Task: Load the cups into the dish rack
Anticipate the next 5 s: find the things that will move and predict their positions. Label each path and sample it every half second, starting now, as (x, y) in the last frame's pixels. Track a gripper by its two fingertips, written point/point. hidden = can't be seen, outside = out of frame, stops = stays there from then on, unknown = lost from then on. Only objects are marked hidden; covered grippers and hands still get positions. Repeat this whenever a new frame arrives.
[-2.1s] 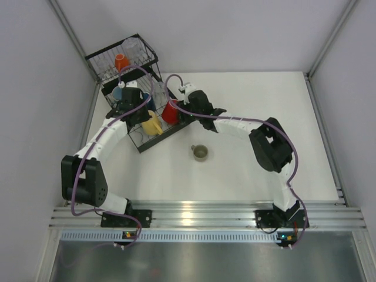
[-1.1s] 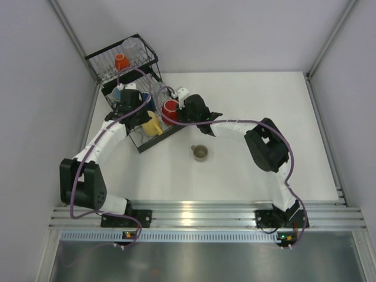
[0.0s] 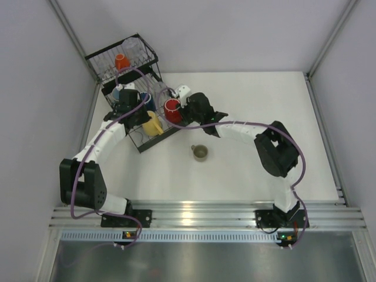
yellow mug: (152, 123) (152, 123) (152, 123) (152, 124) (152, 125) (154, 125) (156, 123) (158, 121) stops
robot's left gripper: (149, 118)/(149, 118) (149, 118)/(149, 118) (150, 118)/(150, 118) (150, 118)/(150, 118) (153, 116)/(153, 116) (155, 116)/(155, 116) (156, 115)/(156, 115) (152, 108)/(152, 108) (132, 99)/(132, 99) (148, 115)/(149, 115) (153, 125)/(154, 125)
robot's right gripper: (180, 114)/(184, 110) (163, 119)/(168, 114) (155, 128)/(159, 122) (155, 129)/(156, 127) (156, 127)/(158, 125) (160, 126)/(161, 124) (161, 124)/(163, 122) (163, 123)/(165, 121) (162, 123)/(167, 116) (185, 127)/(192, 122) (193, 152)/(201, 147)

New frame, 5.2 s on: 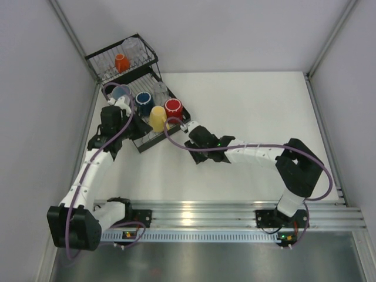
small grey-beige mug: hidden hidden hidden (203, 128) (198, 118) (193, 116) (192, 116) (192, 113) (185, 110) (151, 112) (138, 116)
robot's left gripper: (150, 129)/(152, 128) (155, 130)/(157, 130) (168, 131)/(172, 130) (180, 127)/(185, 126) (189, 118)/(191, 118) (190, 117)/(192, 116) (192, 119)/(191, 116) (192, 117)/(191, 114) (186, 112)/(189, 110) (138, 114)/(151, 109) (130, 123)/(144, 120)
robot's right gripper: (193, 157)/(200, 153) (194, 158)/(195, 158) (204, 139)/(204, 139) (206, 127)/(206, 127) (200, 118)/(200, 117) (194, 115)/(194, 115) (193, 115)/(193, 115) (194, 115)/(194, 113) (205, 116)/(206, 114) (216, 123)/(220, 120) (222, 128)/(227, 124)

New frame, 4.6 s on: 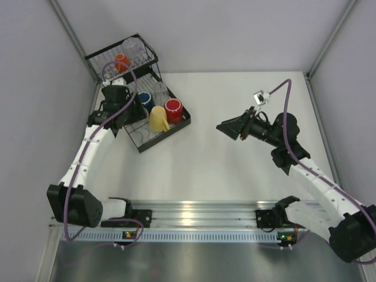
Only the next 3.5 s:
small grey-beige mug: (140, 113) (138, 118) (138, 121) (138, 125) (138, 127) stops
robot's left gripper: (132, 118)/(146, 114) (130, 121)/(143, 118) (130, 122)/(143, 119) (131, 126)/(144, 123) (131, 130)/(144, 127) (131, 130)/(145, 127) (129, 125)/(144, 121) (142, 107)/(160, 104)
robot's right gripper: (217, 125)/(222, 122) (223, 129)/(228, 125) (223, 128)/(229, 125) (226, 127)/(233, 123) (227, 128)/(234, 124) (228, 128)/(235, 124) (229, 128)/(236, 124) (230, 128)/(247, 123)

